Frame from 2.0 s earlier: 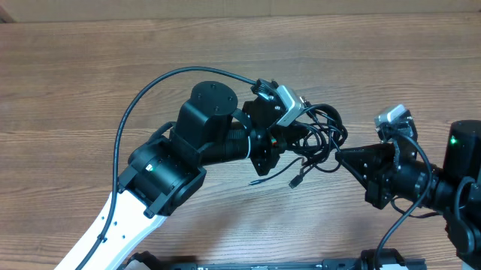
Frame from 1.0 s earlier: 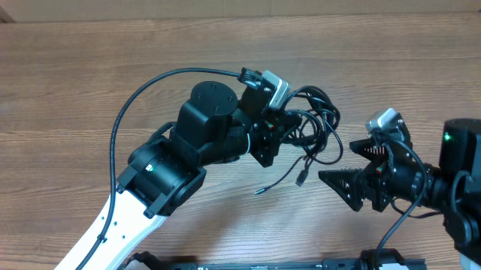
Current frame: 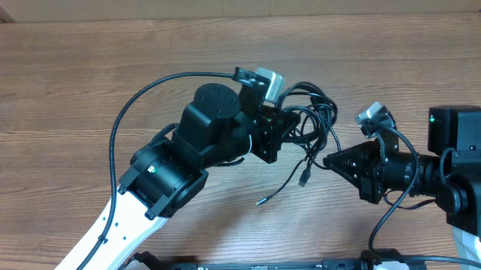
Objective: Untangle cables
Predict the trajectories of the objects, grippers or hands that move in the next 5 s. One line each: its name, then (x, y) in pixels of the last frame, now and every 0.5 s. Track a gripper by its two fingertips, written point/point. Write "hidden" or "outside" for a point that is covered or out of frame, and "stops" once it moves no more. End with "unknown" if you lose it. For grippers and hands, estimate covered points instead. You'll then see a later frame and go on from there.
tangled black cables: (310, 124) (300, 117) (290, 109) (290, 108) (313, 125) (312, 127) (301, 120) (296, 122) (306, 150) (314, 167) (312, 170)
robot's left gripper: (296, 116)/(296, 117) (280, 107)/(280, 107) (264, 103)/(264, 103) (285, 103)/(286, 104) (305, 122)/(305, 123) (305, 122)/(306, 122) (282, 110)/(283, 110) (289, 117)/(290, 117) (293, 137)/(293, 137) (309, 157)/(309, 157) (301, 156)/(301, 156)
robot's right gripper: (326, 162)/(326, 162) (323, 168)/(323, 168) (328, 176)/(328, 176) (324, 177)/(356, 152) (324, 157)/(341, 144) (326, 155)/(326, 155) (326, 159)/(326, 159) (327, 157)/(363, 143) (340, 149)/(381, 142) (333, 165)/(372, 144) (333, 162)/(372, 141)

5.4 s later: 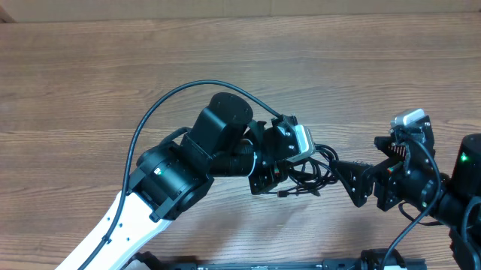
tangled black cables: (311, 172) (319, 179) (327, 186) (328, 187) (319, 180) (309, 169) (295, 150) (292, 137) (304, 133) (312, 135) (324, 117)
robot's left gripper: (305, 158)/(305, 159) (314, 165)/(314, 166) (322, 179)/(322, 179) (331, 195)/(331, 196) (327, 207)/(327, 207) (307, 164)/(307, 164) (285, 137)/(285, 137) (298, 132)/(298, 132) (304, 133)/(304, 133) (297, 129)/(317, 138) (265, 129)/(298, 134)
robot's right gripper: (333, 162)/(372, 141) (333, 163)/(372, 142) (333, 149)/(372, 127) (348, 126)/(393, 121) (380, 117)/(427, 133) (383, 133)/(430, 151) (338, 133)/(376, 140) (309, 156)/(323, 137) (310, 159)/(316, 145) (314, 151)/(314, 151) (333, 126)/(333, 126)

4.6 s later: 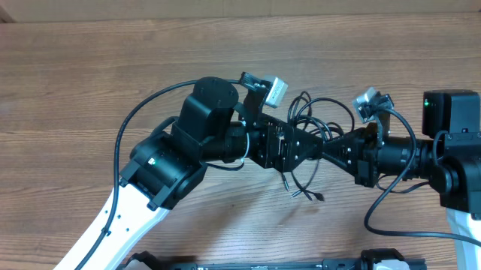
tangled black cables: (313, 136) (326, 113) (327, 107) (326, 108) (323, 116) (322, 133) (315, 150) (313, 153) (310, 148) (310, 140) (317, 144)
robot's left gripper: (288, 129)/(320, 141) (264, 129)/(298, 133) (269, 119)/(300, 116) (276, 114)/(304, 109) (281, 111)/(298, 107) (282, 107)/(298, 120) (293, 125)/(309, 174) (311, 157)/(312, 158) (300, 133)/(301, 133) (325, 137)/(325, 137) (342, 147)/(342, 147)
robot's right gripper: (318, 148)/(318, 148) (331, 122)/(331, 122) (331, 119)/(331, 119) (331, 119)/(331, 119) (329, 122)/(329, 121) (336, 135)/(337, 135) (324, 160)/(324, 160) (320, 170)/(320, 170) (315, 165)/(341, 141) (331, 128)/(367, 128) (334, 126)/(372, 127)

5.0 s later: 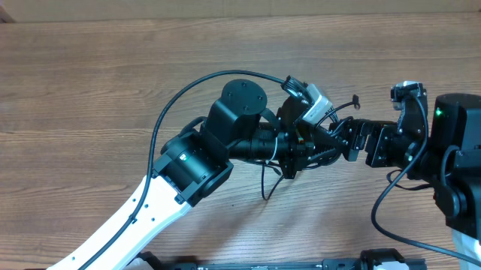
tangled black cables: (317, 144) (314, 137) (328, 140) (323, 153) (321, 159) (322, 159) (325, 161) (323, 159) (314, 139) (312, 133) (318, 139)
robot's left gripper: (342, 147)/(342, 147) (327, 145)/(327, 146) (313, 149)/(313, 149) (312, 152)/(312, 152) (281, 150)/(297, 170) (317, 158)/(333, 177) (331, 158)/(350, 173) (340, 159)/(340, 159) (316, 136)/(316, 136) (322, 148)/(322, 148) (321, 146)/(321, 147)
robot's right gripper: (334, 126)/(372, 127) (336, 129)/(375, 130) (354, 122)/(398, 130) (383, 124)/(383, 124) (359, 120)/(401, 135) (416, 108)/(443, 144) (421, 110)/(449, 144) (406, 116)/(437, 145) (355, 144)/(375, 139) (322, 156)/(328, 133) (325, 144)/(325, 143)

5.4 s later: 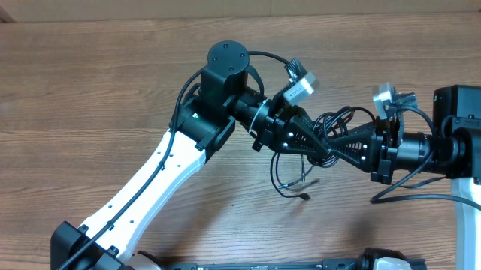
tangled black cables: (322, 143) (331, 141) (340, 138) (335, 152) (332, 156) (331, 160) (326, 159) (324, 157) (330, 148) (337, 137) (345, 125)
robot's left gripper: (327, 152)/(327, 152) (306, 113)/(308, 123) (259, 128)/(294, 127) (269, 126)/(304, 159) (291, 144)/(316, 187) (300, 150)/(323, 175) (303, 144)/(329, 174) (316, 157)/(316, 158) (319, 144)/(319, 144) (327, 135)/(327, 135) (291, 123)/(331, 144)
robot's right gripper: (325, 145)/(325, 145) (328, 139)/(328, 139) (343, 130)/(343, 130) (342, 145)/(342, 145) (339, 158)/(339, 158) (338, 158)/(338, 158) (332, 157)/(332, 157) (331, 158)/(331, 158) (324, 167)/(345, 149) (339, 138)/(339, 138) (359, 110)/(359, 110)

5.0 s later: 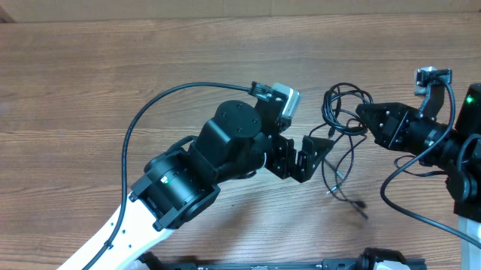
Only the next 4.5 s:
tangled black cables: (345, 125) (332, 146) (322, 154) (319, 155) (317, 155) (316, 156) (304, 153) (298, 151) (309, 151) (312, 150)
robot's left gripper: (291, 123)/(331, 144) (292, 121)/(301, 172) (316, 151)/(310, 184) (318, 164)/(317, 172) (312, 150)/(312, 150) (322, 131)/(322, 131) (318, 129)/(318, 129) (311, 121)/(311, 121) (338, 116)/(338, 117) (343, 116)/(343, 117)
robot's right gripper: (359, 110)/(359, 110) (349, 138)/(349, 138) (337, 143)/(337, 143) (335, 144)/(335, 144) (327, 141)/(350, 146) (330, 129)/(351, 147) (330, 124)/(349, 143) (329, 125)/(347, 144) stops

